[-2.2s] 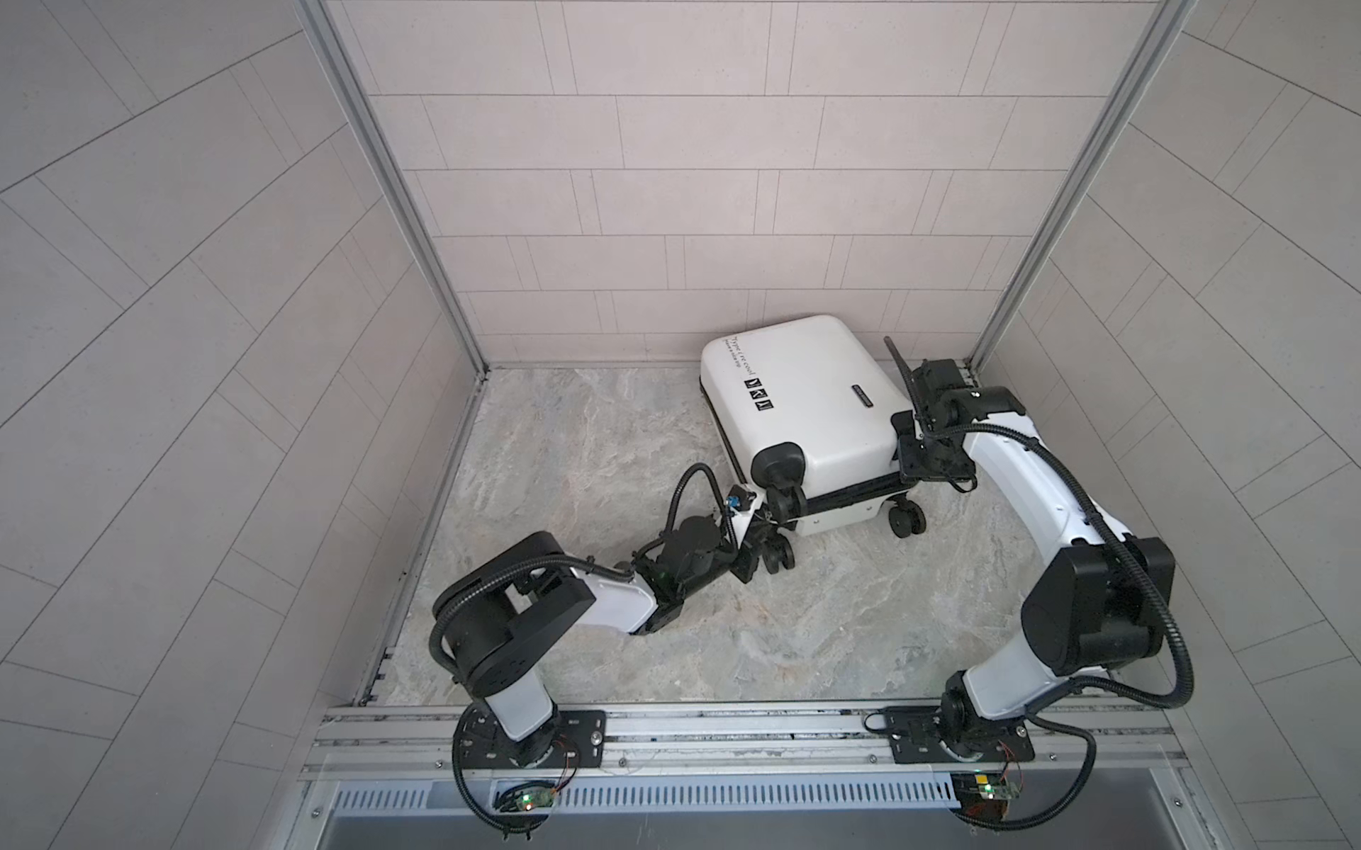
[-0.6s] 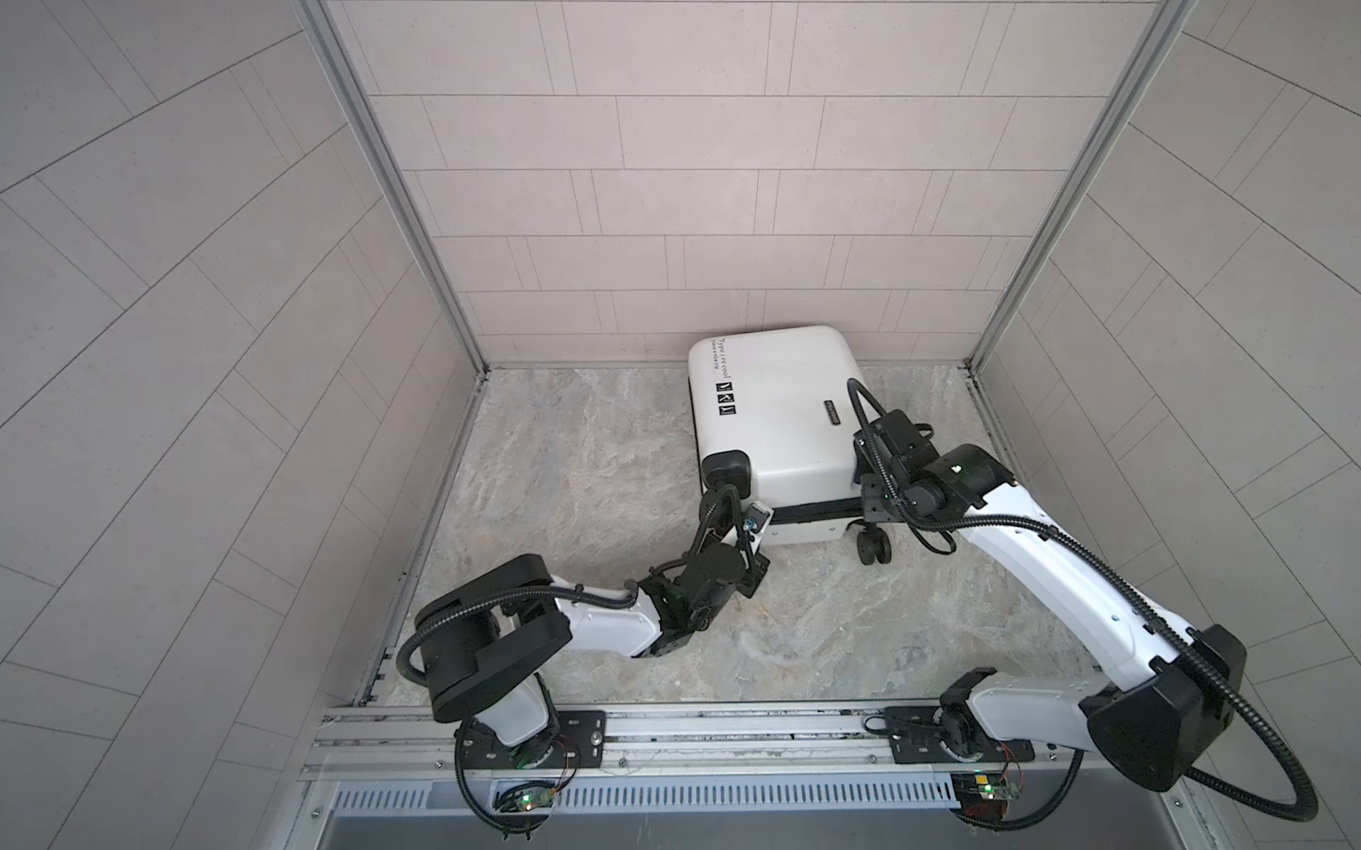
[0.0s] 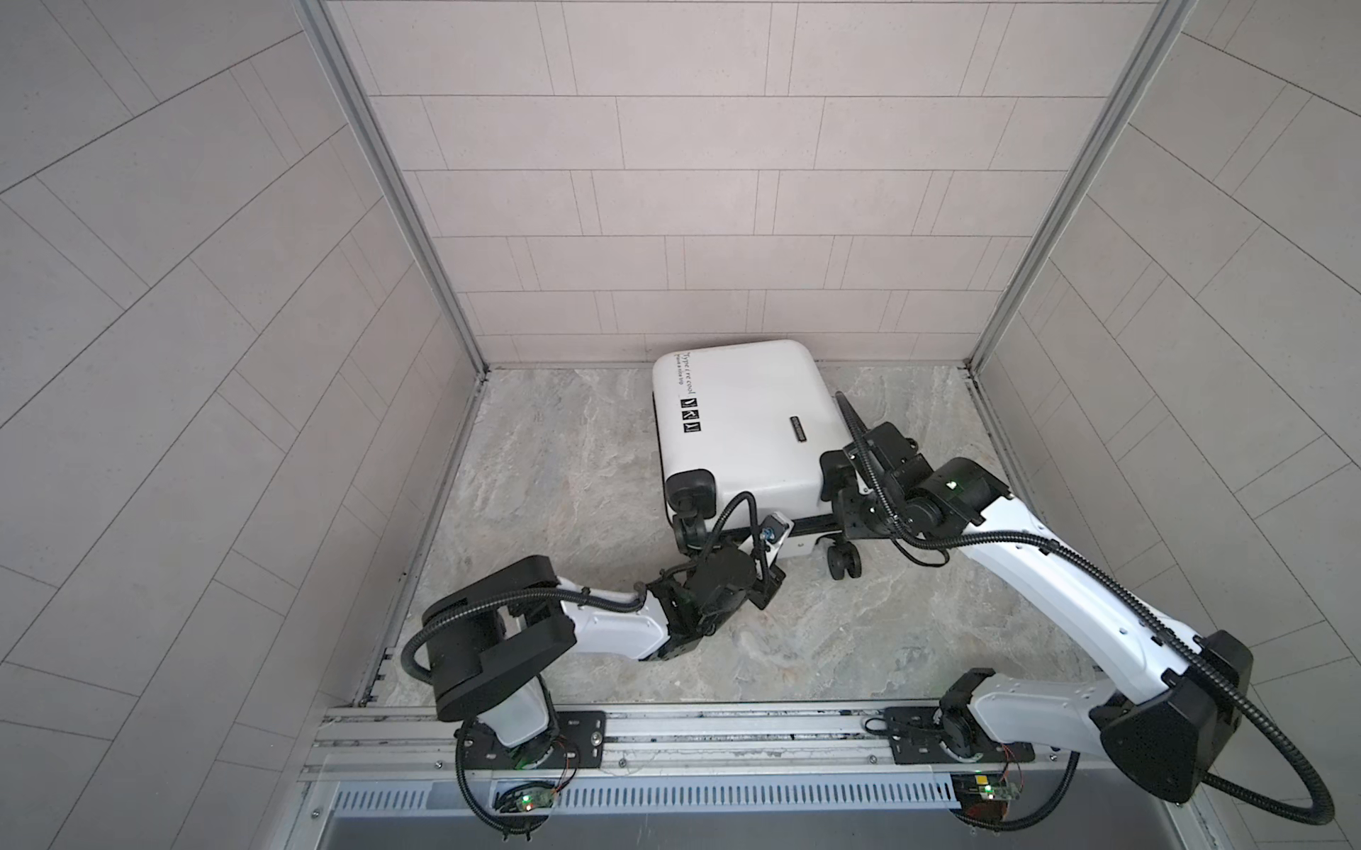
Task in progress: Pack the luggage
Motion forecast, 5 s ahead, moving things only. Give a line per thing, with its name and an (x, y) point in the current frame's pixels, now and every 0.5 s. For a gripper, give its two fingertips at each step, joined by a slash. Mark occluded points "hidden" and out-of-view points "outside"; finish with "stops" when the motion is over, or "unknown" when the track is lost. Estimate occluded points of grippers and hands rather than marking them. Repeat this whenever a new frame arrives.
left gripper: (776, 533)/(780, 535) (819, 529)/(823, 531) (807, 523)/(815, 524) (738, 508)/(761, 506) (683, 503)/(719, 503) (676, 515)/(712, 526) (683, 499)/(713, 510) (692, 496)/(722, 512) (694, 492)/(724, 508) stops
right gripper: (827, 474)/(831, 504) (821, 478)/(825, 508) (829, 483)/(833, 513) (853, 504)/(857, 532) (864, 525)/(871, 553) (847, 549)/(862, 576) (840, 559)/(854, 586) (823, 553)/(836, 583) (818, 549)/(830, 577) (815, 545)/(826, 571) (814, 543)/(825, 564)

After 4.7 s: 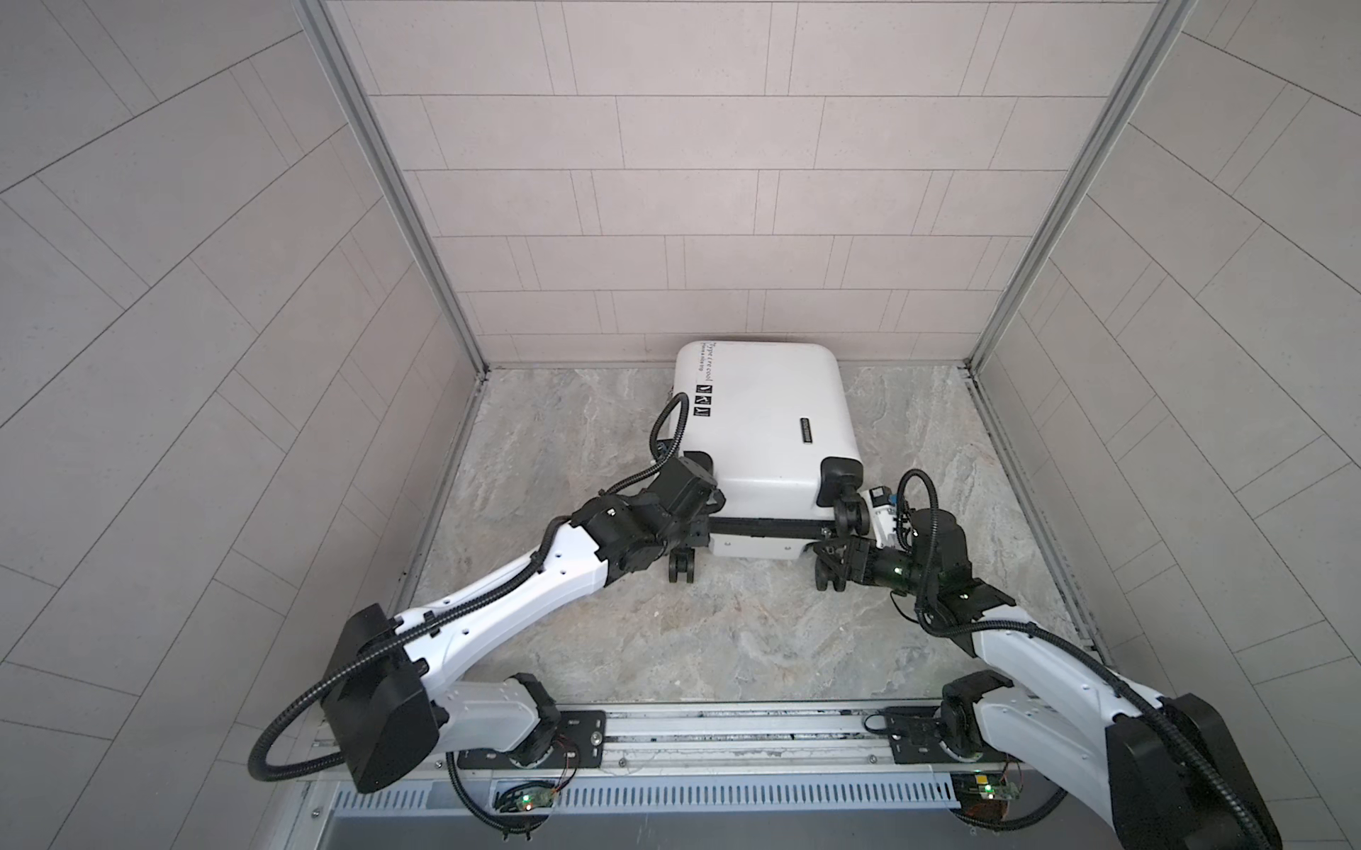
white wheeled suitcase: (761, 450) (763, 450) (763, 450) (763, 450) (759, 450) (755, 450) (744, 450) (732, 450) (724, 450) (712, 448) (712, 448)
left gripper: (695, 487)/(725, 501) (698, 487)/(727, 501) (698, 487)/(725, 501) (695, 487)/(723, 501) (680, 478)/(708, 495) (674, 476)/(700, 493) (661, 474)/(687, 489) (646, 474)/(674, 489) (717, 482)/(739, 494) (774, 501)/(801, 520) (774, 493)/(804, 507)
right gripper: (814, 544)/(825, 569) (814, 542)/(825, 561) (821, 535)/(825, 546) (821, 535)/(823, 542) (831, 535)/(834, 540) (844, 531)/(846, 535) (842, 508)/(844, 512) (825, 497)/(827, 501) (812, 504)/(814, 508) (796, 510)/(798, 514) (797, 510)/(800, 514)

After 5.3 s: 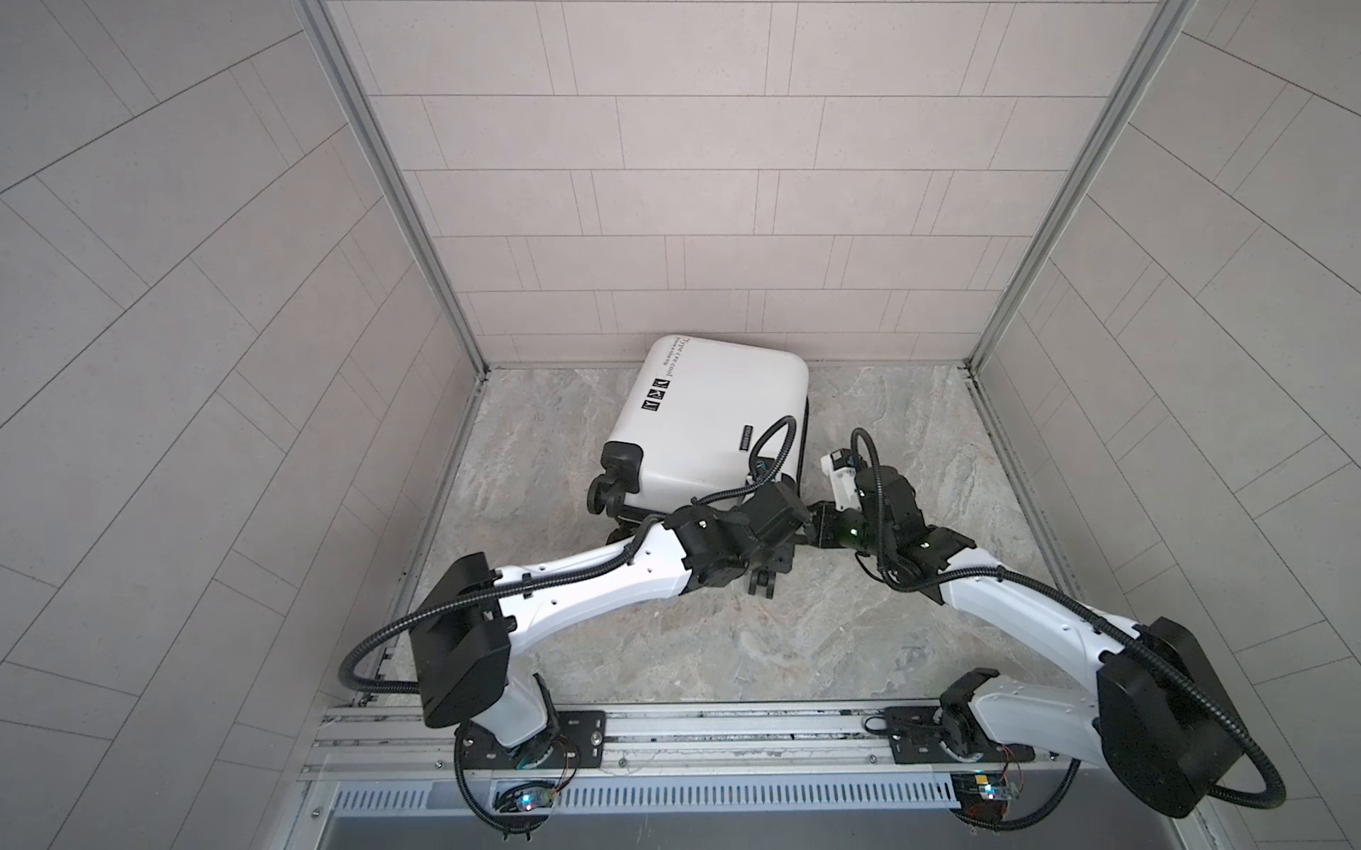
white wheeled suitcase: (712, 448) (712, 446) (710, 446) (712, 448) (715, 450) (717, 455) (705, 455) (694, 458) stops
left gripper: (772, 491)/(802, 504) (761, 491)/(790, 503) (751, 489)/(780, 501) (744, 495)/(774, 508) (740, 501)/(770, 516) (736, 508)/(766, 525) (721, 512)/(751, 530) (704, 522)/(732, 543) (685, 542)/(706, 567) (624, 488)/(643, 515) (614, 448)/(638, 473)
right gripper: (797, 510)/(800, 514) (795, 511)/(797, 516) (793, 501)/(795, 506) (804, 487)/(806, 491) (821, 463)/(823, 467) (840, 440)/(842, 444) (828, 433)/(830, 437) (826, 423)/(829, 428) (840, 406)/(844, 414) (796, 381)/(800, 388) (776, 397)/(780, 404)

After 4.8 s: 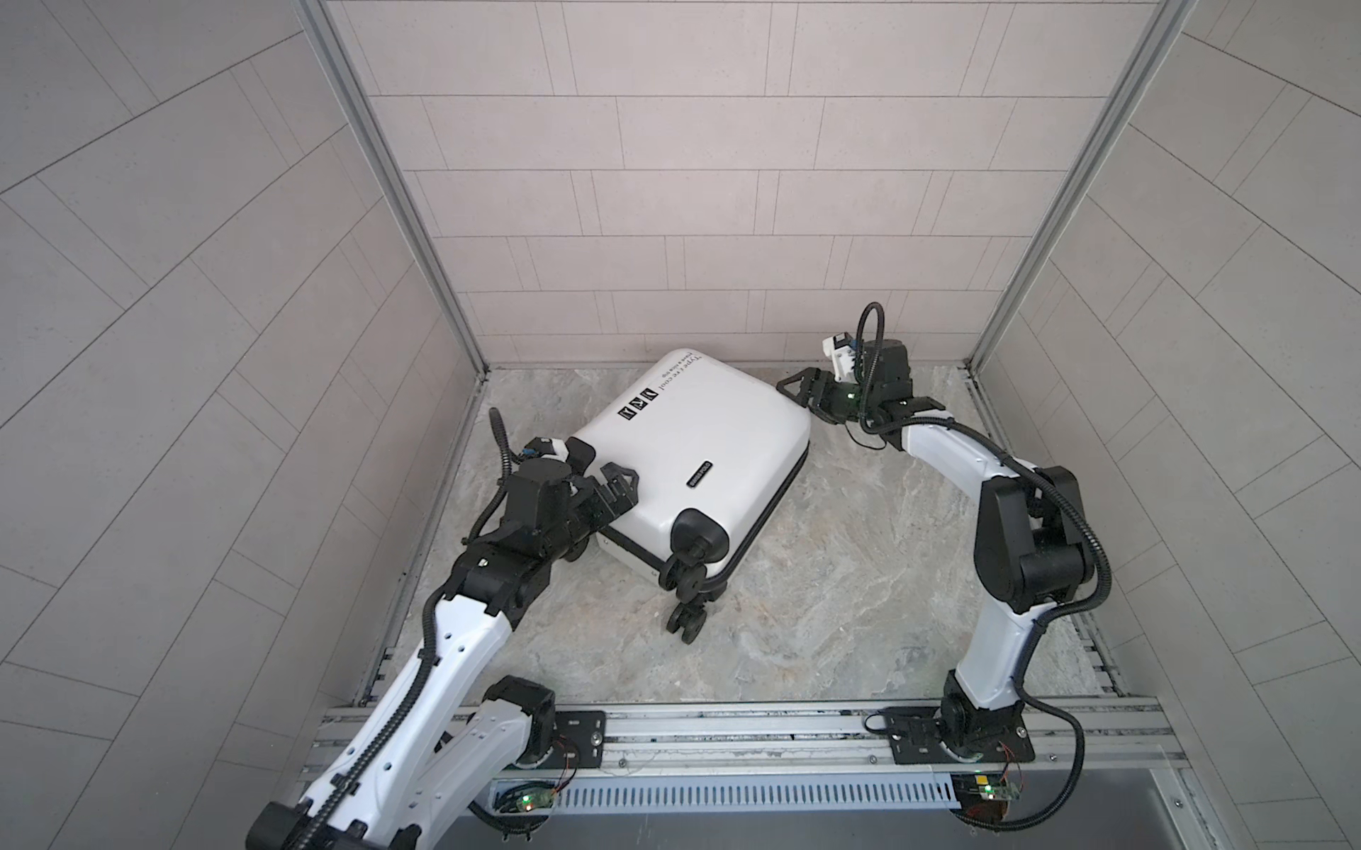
white wheeled suitcase: (685, 467) (689, 464) (693, 461) (703, 458) (710, 455) (710, 455) (700, 453) (706, 450) (728, 443) (746, 436) (746, 436)
left gripper: (612, 465)/(638, 491) (616, 421)/(637, 447) (619, 376)/(636, 404) (620, 376)/(635, 399) (628, 411)/(641, 429) (644, 505)/(654, 519) (629, 502)/(637, 517) (624, 473)/(632, 488) (633, 437)/(641, 452) (640, 416)/(651, 433) (645, 471)/(654, 488)
right gripper: (774, 382)/(778, 389) (779, 420)/(784, 427) (785, 457)/(789, 465) (814, 427)/(817, 436) (828, 390)/(831, 398) (786, 354)/(790, 360) (771, 377)/(775, 383) (785, 411)/(788, 418) (804, 433)/(806, 440) (817, 446)/(819, 453) (834, 490)/(836, 496)

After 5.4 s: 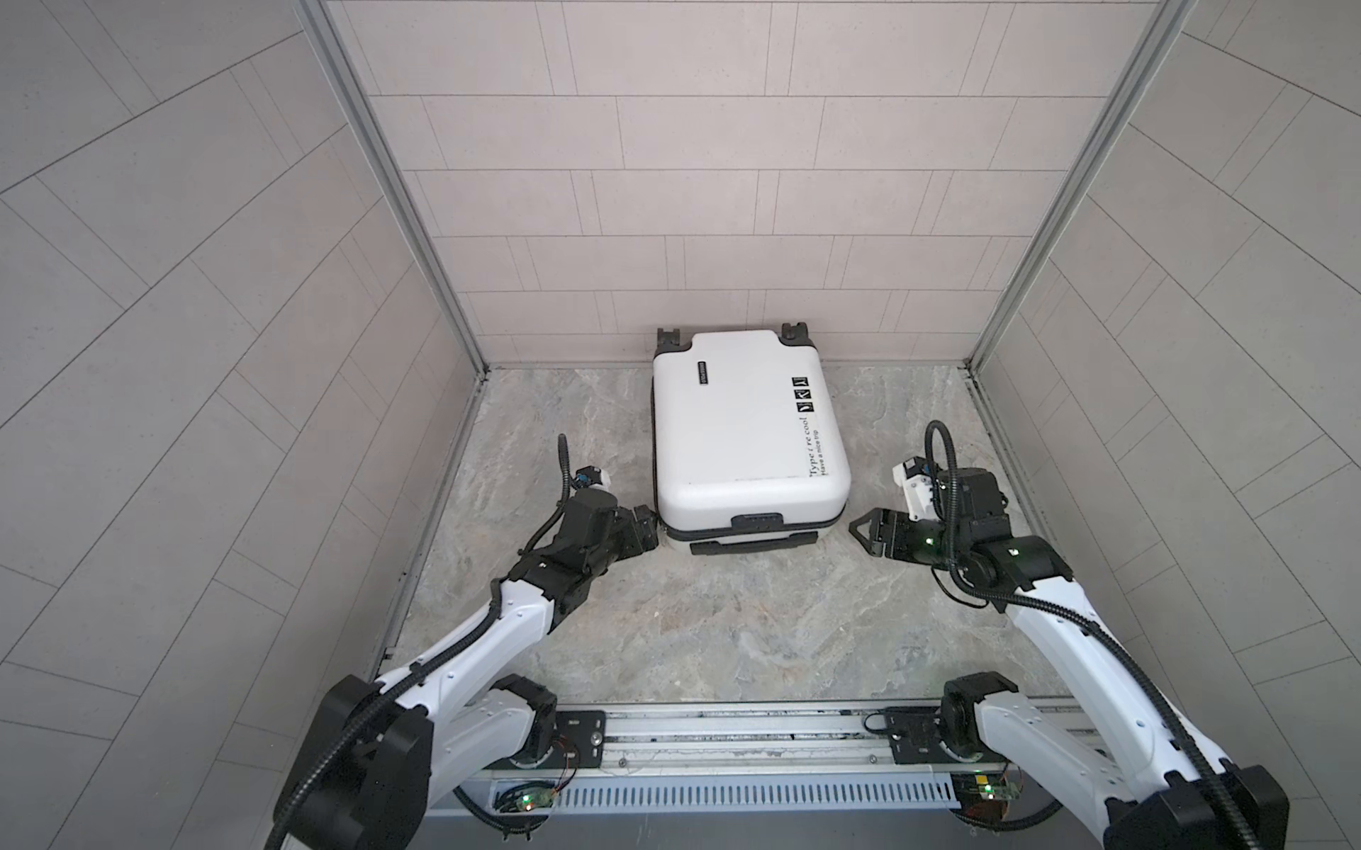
left gripper: (649, 514)/(657, 531) (684, 504)/(689, 523) (691, 524)/(694, 540) (707, 552)/(714, 563) (711, 529)/(721, 542) (711, 523)/(722, 533) (708, 525)/(718, 533) (708, 525)/(715, 531) (708, 525)/(715, 531) (710, 527)/(716, 533) (717, 535)/(724, 541)
right gripper: (848, 525)/(851, 531) (855, 524)/(857, 531) (855, 522)/(857, 530) (848, 518)/(851, 525) (848, 518)/(851, 525) (848, 518)/(851, 525) (849, 517)/(851, 524) (851, 512)/(853, 518) (872, 455)/(874, 462) (854, 420)/(856, 426) (844, 414)/(847, 421)

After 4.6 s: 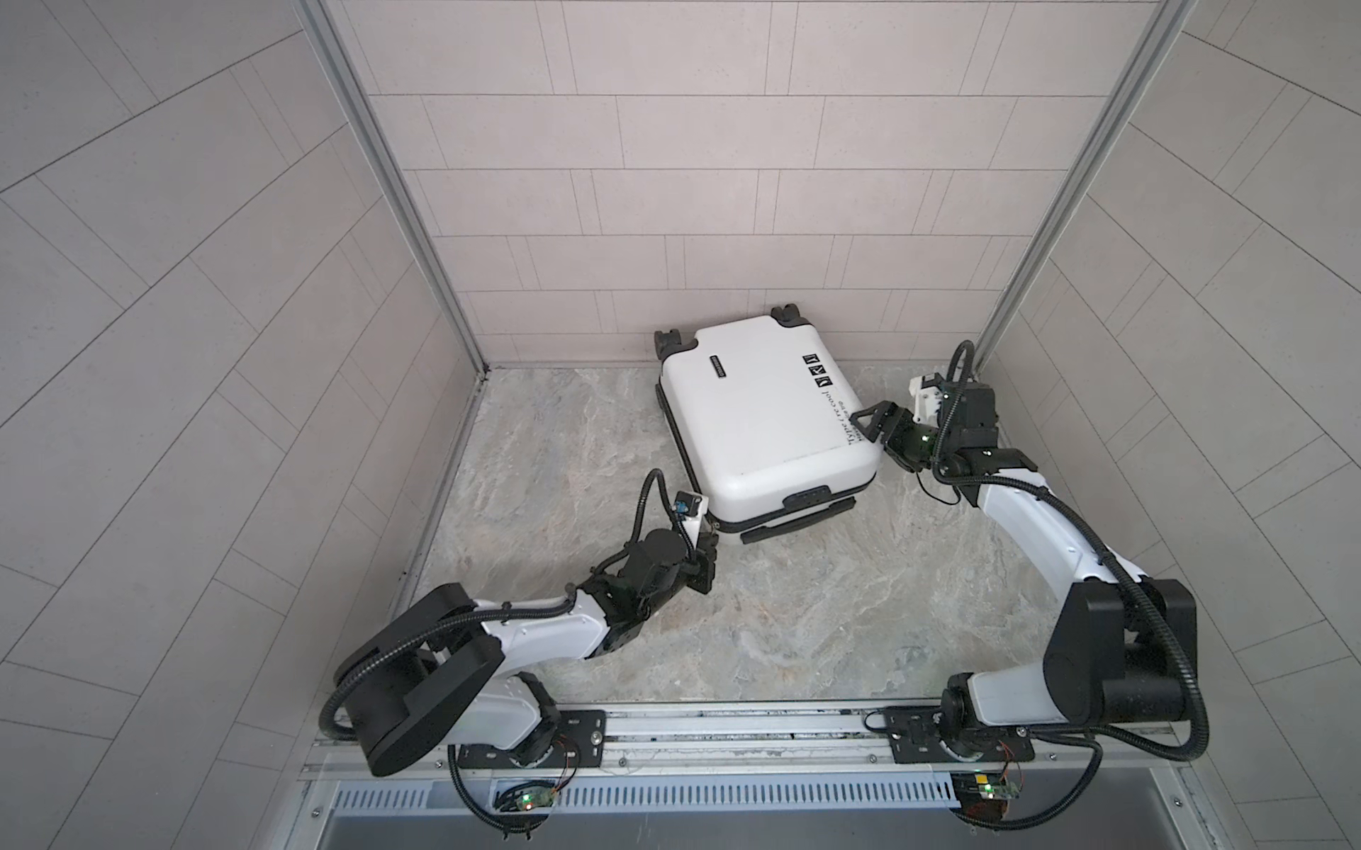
white wheeled suitcase: (766, 425) (759, 428) (752, 431) (754, 431) (755, 431) (755, 431) (755, 431) (755, 431) (752, 429) (746, 426) (732, 425)
left gripper: (710, 527)/(717, 533) (719, 537)/(726, 542) (728, 547)/(735, 551) (731, 547)/(737, 551) (730, 546)/(736, 550) (729, 546)/(736, 550) stops
right gripper: (848, 414)/(851, 421) (843, 414)/(846, 421) (837, 414)/(841, 421) (863, 443)/(865, 449) (887, 478)/(890, 486) (869, 516)/(872, 523) (841, 530)/(846, 536) (827, 511)/(833, 516) (816, 509)/(822, 513) (809, 506)/(815, 510) (797, 504)/(804, 508)

